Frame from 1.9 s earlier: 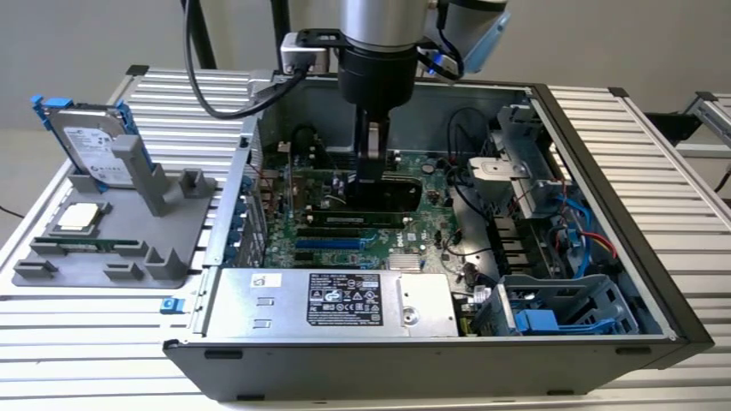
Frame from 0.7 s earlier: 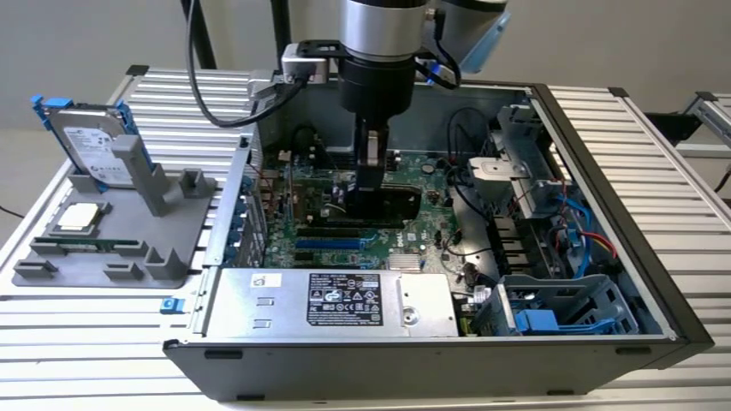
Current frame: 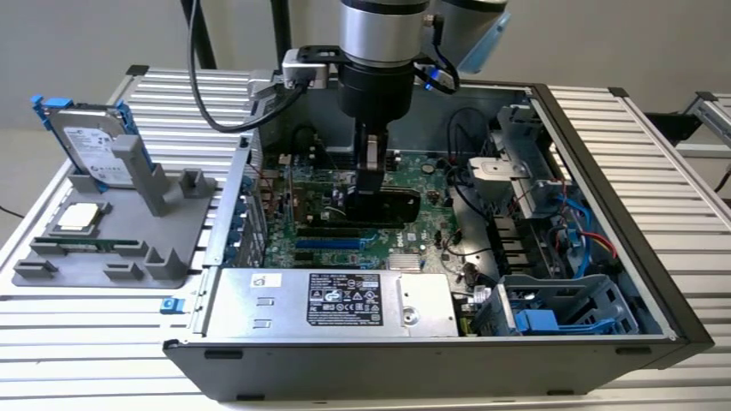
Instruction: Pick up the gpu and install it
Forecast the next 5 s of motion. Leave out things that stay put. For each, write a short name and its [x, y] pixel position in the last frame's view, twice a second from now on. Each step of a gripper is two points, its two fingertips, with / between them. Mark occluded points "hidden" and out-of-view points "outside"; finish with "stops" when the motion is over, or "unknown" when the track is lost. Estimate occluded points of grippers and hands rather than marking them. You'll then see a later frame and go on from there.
graphics card with black cooler: [356, 203] [356, 204] [356, 205] [355, 207] [355, 211] [353, 214] [350, 217] stops
gripper: [363, 199]/[363, 199] [363, 199]/[363, 199] [363, 201]/[363, 201] [363, 204]/[363, 204] [363, 208]/[363, 208] [362, 212]/[362, 212] [357, 213]/[357, 213] stops

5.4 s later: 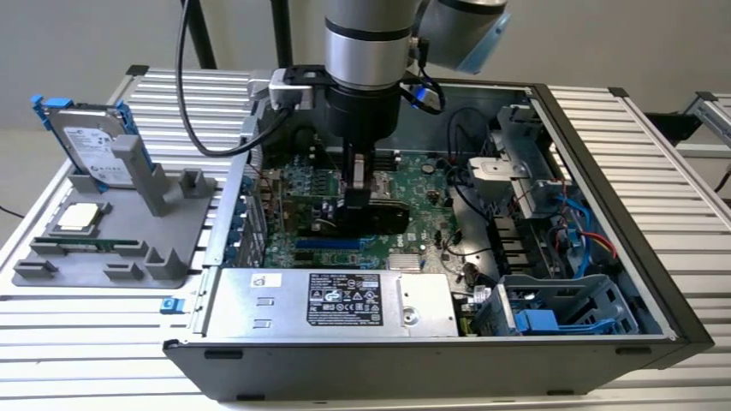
graphics card with black cooler: [345, 217] [344, 217] [343, 217] [339, 218] [335, 219] [329, 220] [326, 221] [324, 221] stops
gripper: [353, 212]/[353, 212] [352, 212]/[352, 212] [351, 213]/[351, 213] [348, 214]/[348, 214] [341, 216]/[341, 216] [337, 217]/[337, 217] [334, 218]/[334, 218] [333, 219]/[333, 219] stops

